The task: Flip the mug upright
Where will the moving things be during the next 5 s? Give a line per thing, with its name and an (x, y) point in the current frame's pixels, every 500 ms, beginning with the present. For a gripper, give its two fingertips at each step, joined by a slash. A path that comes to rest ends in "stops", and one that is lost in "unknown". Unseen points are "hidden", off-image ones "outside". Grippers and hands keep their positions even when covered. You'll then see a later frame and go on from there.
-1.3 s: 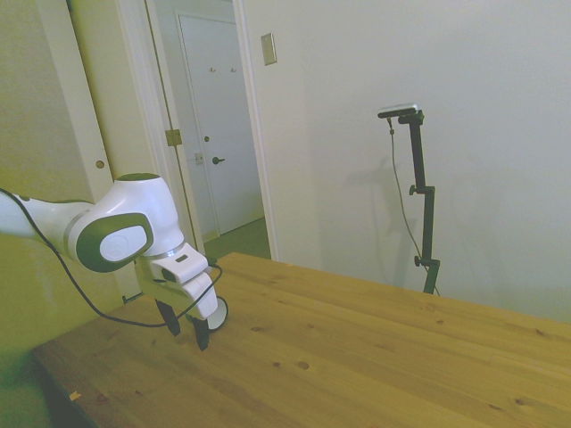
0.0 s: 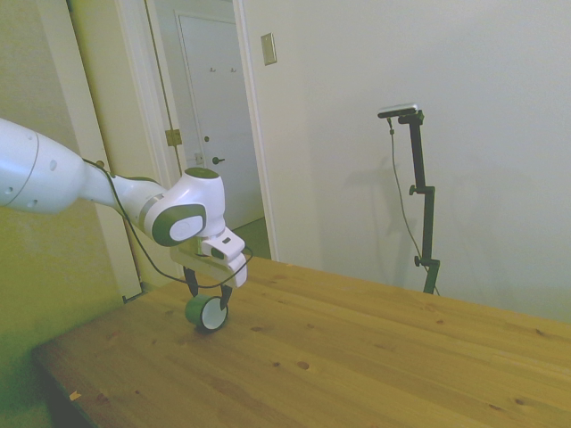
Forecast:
green enamel mug: (207, 314) (207, 314) (207, 314) (207, 314) (207, 314) (206, 312) (203, 311) (200, 310) (204, 307) (201, 303) (185, 293)
gripper: (225, 307)/(200, 294) (218, 314)/(193, 298) (217, 309)/(193, 292) (211, 307)/(187, 288) (206, 306)/(184, 286) (203, 304)/(182, 283) (204, 306)/(185, 287) (198, 302)/(191, 294) (197, 299)/(197, 298) (193, 288)/(193, 288) (174, 282)/(174, 282)

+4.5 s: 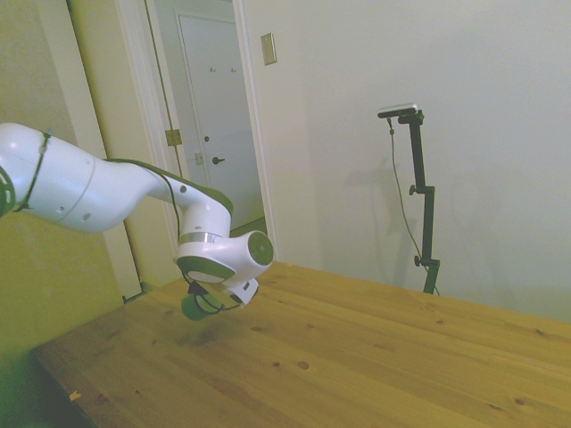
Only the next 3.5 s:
green enamel mug: (201, 303) (185, 293) (194, 305) (208, 317) (216, 323) stops
gripper: (193, 288)/(193, 288) (174, 282)/(174, 282) (181, 303)/(181, 303) (199, 309)/(199, 309) (208, 317)/(208, 317) (210, 322)/(208, 321) (213, 321)/(203, 317) (204, 308)/(182, 302)

